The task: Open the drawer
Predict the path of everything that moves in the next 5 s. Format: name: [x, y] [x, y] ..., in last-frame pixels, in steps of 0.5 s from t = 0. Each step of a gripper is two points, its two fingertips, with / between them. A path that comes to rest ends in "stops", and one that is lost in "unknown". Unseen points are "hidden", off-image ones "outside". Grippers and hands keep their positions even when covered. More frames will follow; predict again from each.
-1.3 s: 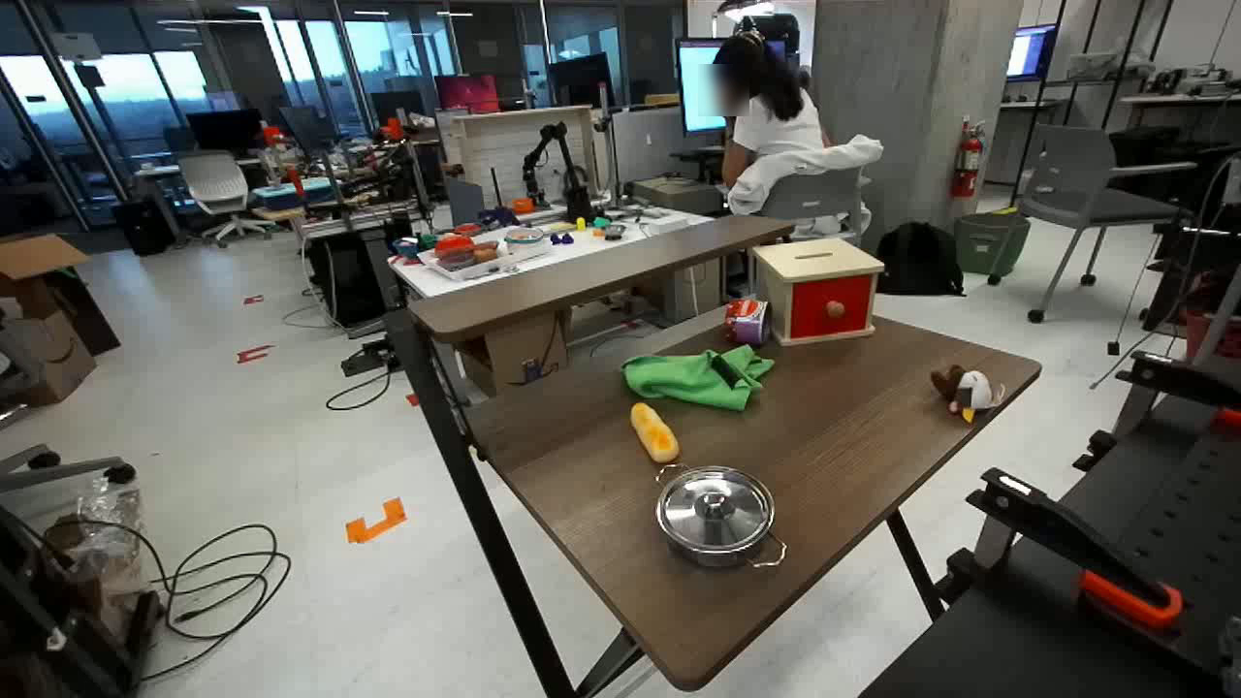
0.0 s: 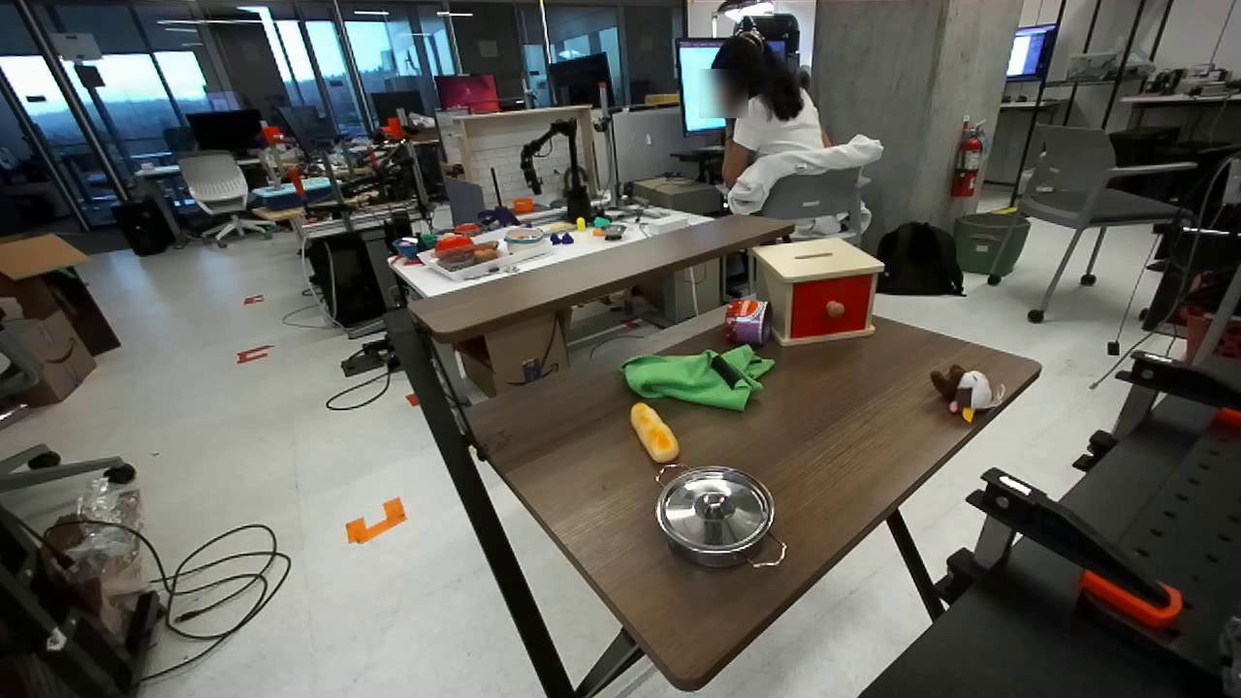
gripper: outside outside outside outside outside outside outside [892, 26]/[788, 25] [866, 110]/[777, 110] [896, 191]/[819, 195] [925, 248]/[855, 256]

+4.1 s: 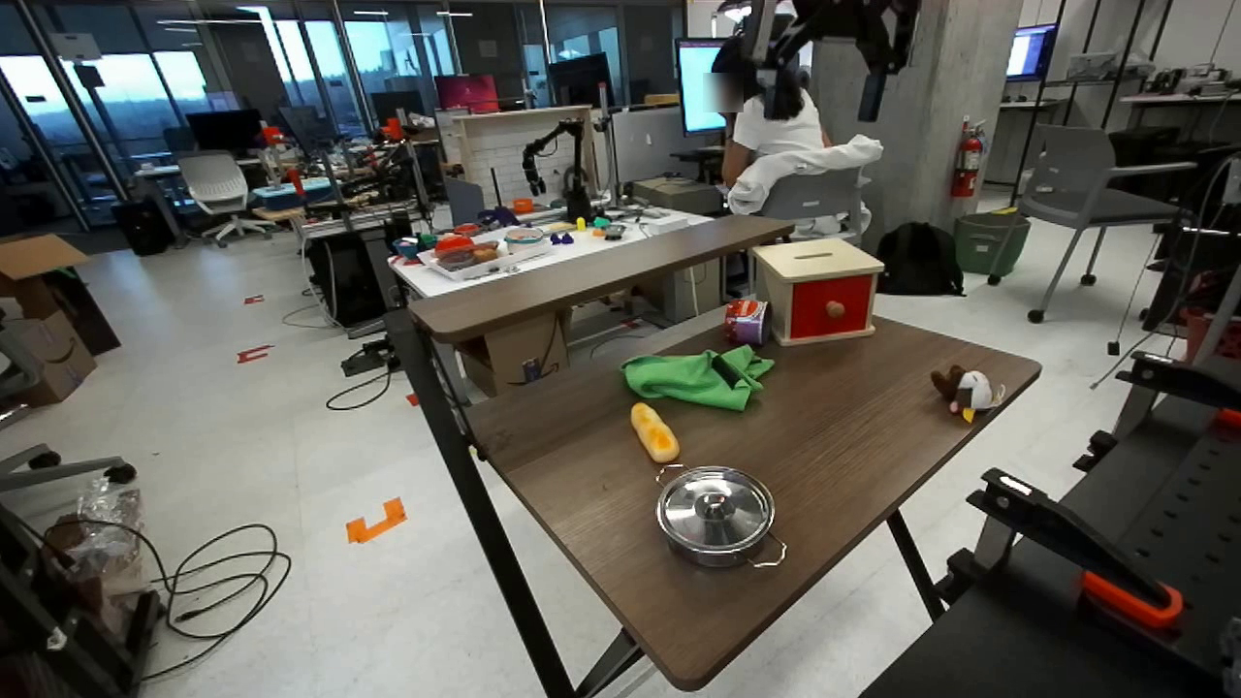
red drawer with round knob: [828, 304] [828, 304] [828, 304] [828, 304] [828, 304] [828, 304] [828, 304] [828, 304] [832, 310] [839, 319] [845, 327]
gripper: [865, 121]/[778, 121] [902, 201]/[826, 205] [926, 253]/[857, 262] [929, 287]/[866, 300] [898, 305]/[839, 317] [871, 302]/[813, 315] [859, 312]/[822, 320] [844, 319]/[827, 323] [849, 325]/[832, 329] [860, 337]/[842, 341] [873, 349]/[854, 353]

